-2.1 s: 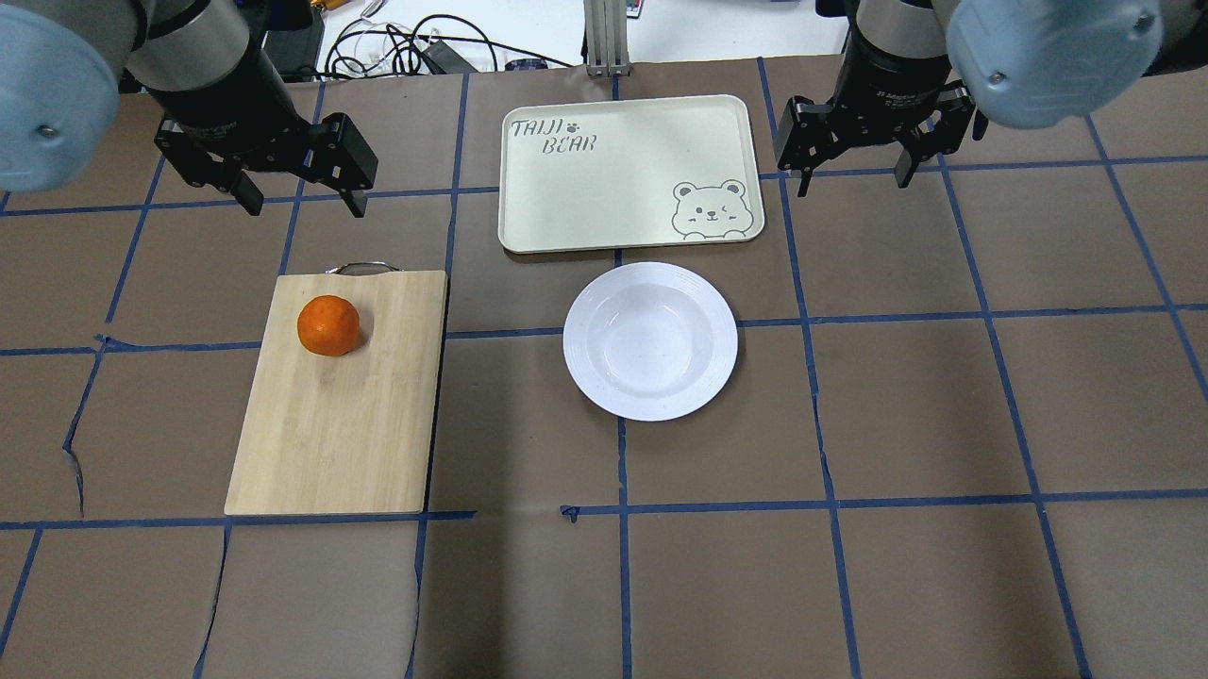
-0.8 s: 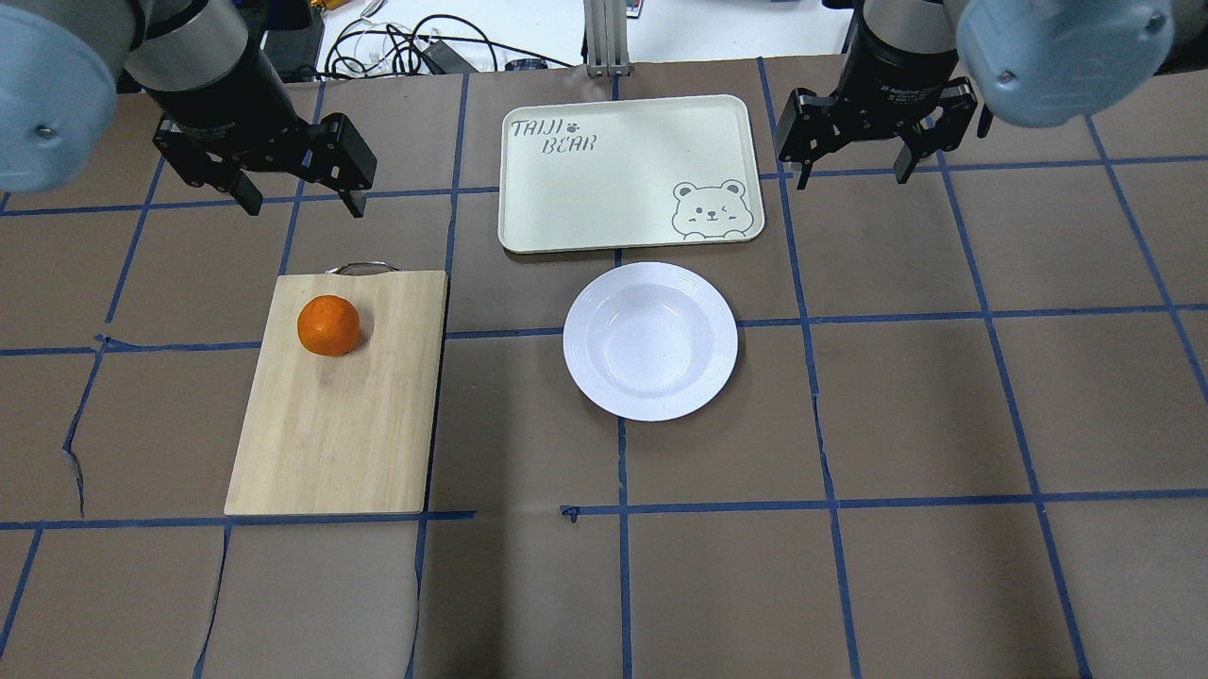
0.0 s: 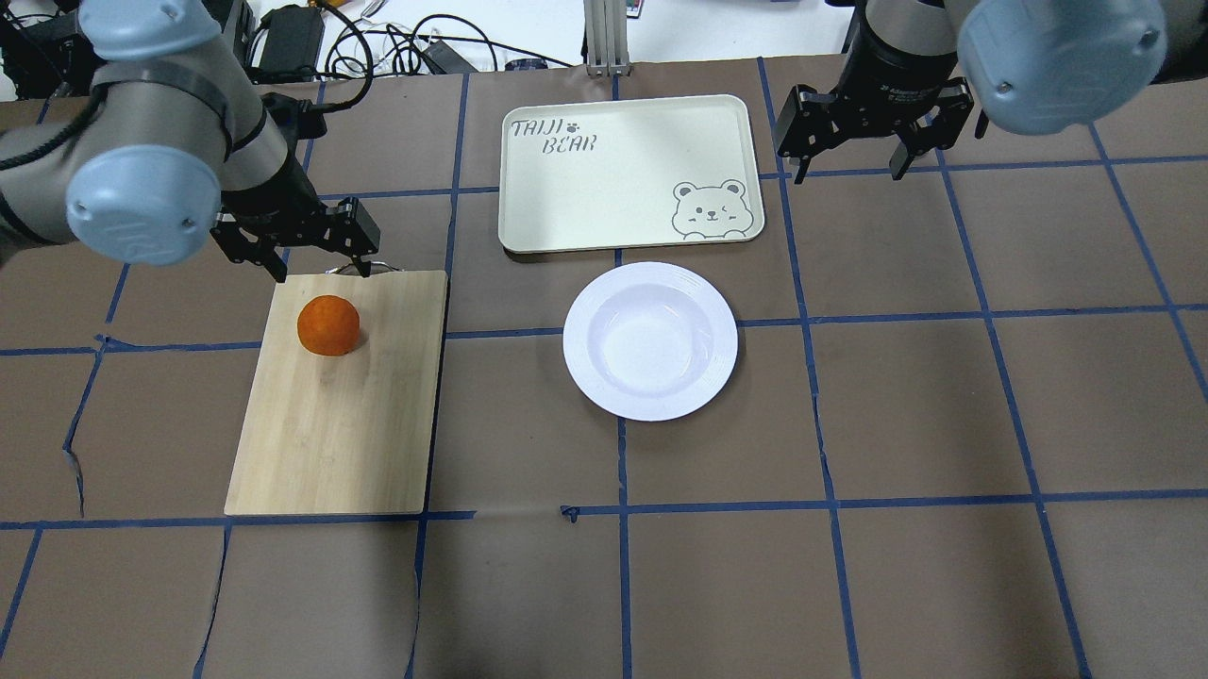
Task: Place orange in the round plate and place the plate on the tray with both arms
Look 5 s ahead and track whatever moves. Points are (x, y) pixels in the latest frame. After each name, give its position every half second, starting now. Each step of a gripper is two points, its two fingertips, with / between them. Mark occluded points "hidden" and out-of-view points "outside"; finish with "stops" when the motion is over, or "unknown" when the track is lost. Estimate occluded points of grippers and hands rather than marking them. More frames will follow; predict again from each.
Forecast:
orange: (328, 324) (328, 324) (339, 314) (350, 303) (456, 307) (600, 317) (642, 337) (660, 340) stops
robot's left gripper: (284, 276)/(361, 269) (292, 311)/(359, 307) (303, 321)/(358, 322) (332, 295)/(381, 298) (489, 285)/(541, 286) (599, 317)/(650, 303) (619, 342)/(671, 326) (582, 306)/(649, 285) (451, 265)/(533, 245) (331, 242)/(429, 229) (319, 233)/(418, 221)
robot's right gripper: (800, 178)/(890, 175) (803, 178)/(892, 176) (804, 178)/(893, 176) (798, 179)/(887, 178) (805, 175)/(894, 175) (807, 175)/(896, 175) (810, 174)/(899, 173) (825, 173)/(916, 172) (827, 178)/(917, 178) (790, 208)/(868, 218) (757, 288)/(811, 307)

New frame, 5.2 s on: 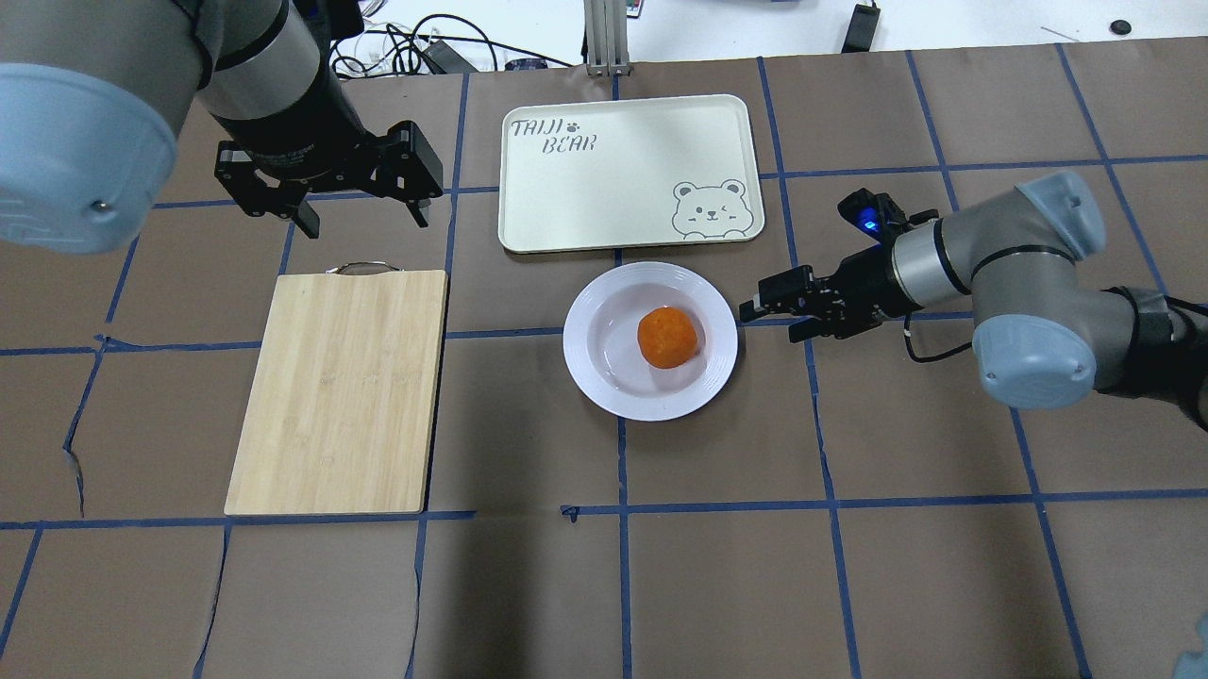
orange: (666, 338) (666, 338) (666, 338) (666, 338) (650, 341) (628, 346) (612, 346) (621, 322) (630, 273) (624, 204) (618, 145)
round white plate: (649, 339) (649, 339) (649, 339) (649, 339) (646, 339) (641, 338) (640, 334) (649, 323) (655, 292) (654, 216) (652, 151)
robot's right gripper: (743, 313)/(789, 332) (717, 332)/(752, 354) (705, 340)/(737, 361) (696, 348)/(728, 368) (696, 355)/(713, 366) (700, 360)/(705, 363) (703, 357)/(706, 359) (708, 338)/(710, 341) (713, 303)/(715, 305) (716, 222)/(717, 225) (710, 164)/(711, 167)

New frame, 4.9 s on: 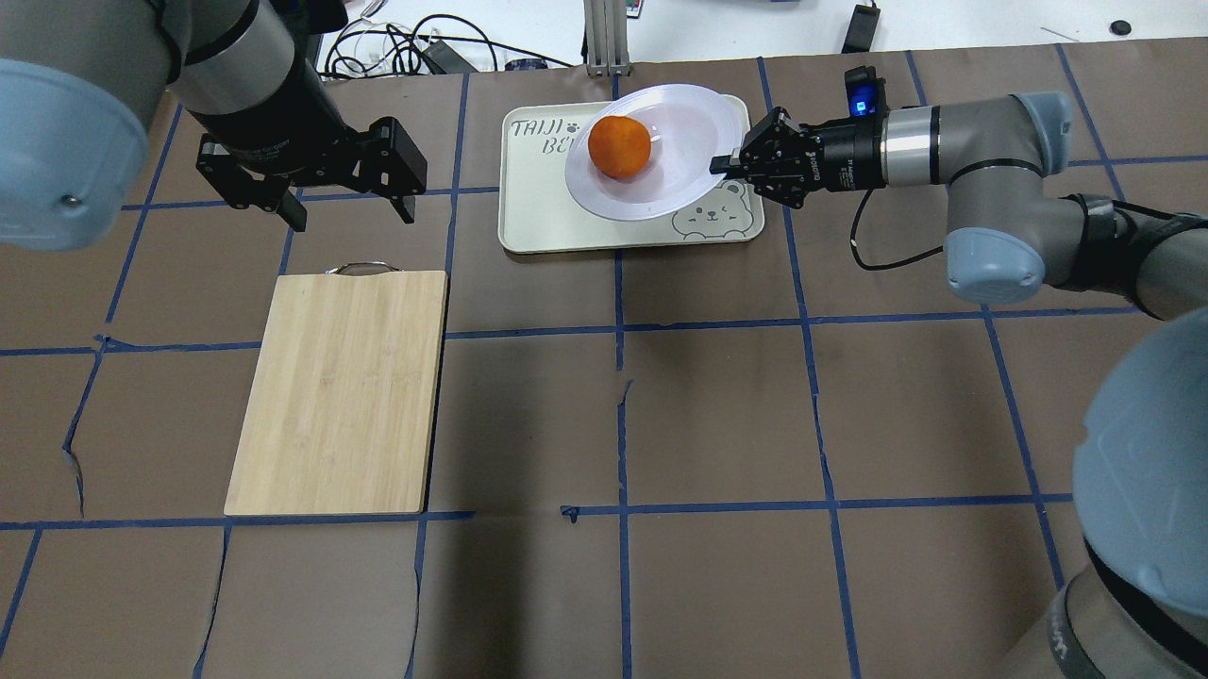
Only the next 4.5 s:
round white plate: (653, 151) (645, 149) (639, 151) (636, 160) (634, 168) stops
robot's right gripper: (711, 167)/(712, 170) (697, 152)/(698, 155) (690, 165)/(691, 167) (685, 173)/(686, 176) (690, 159)/(704, 184) (731, 138)/(768, 173) (797, 161)/(863, 187) (832, 171)/(925, 170) (830, 151)/(933, 151) (831, 163)/(934, 164)

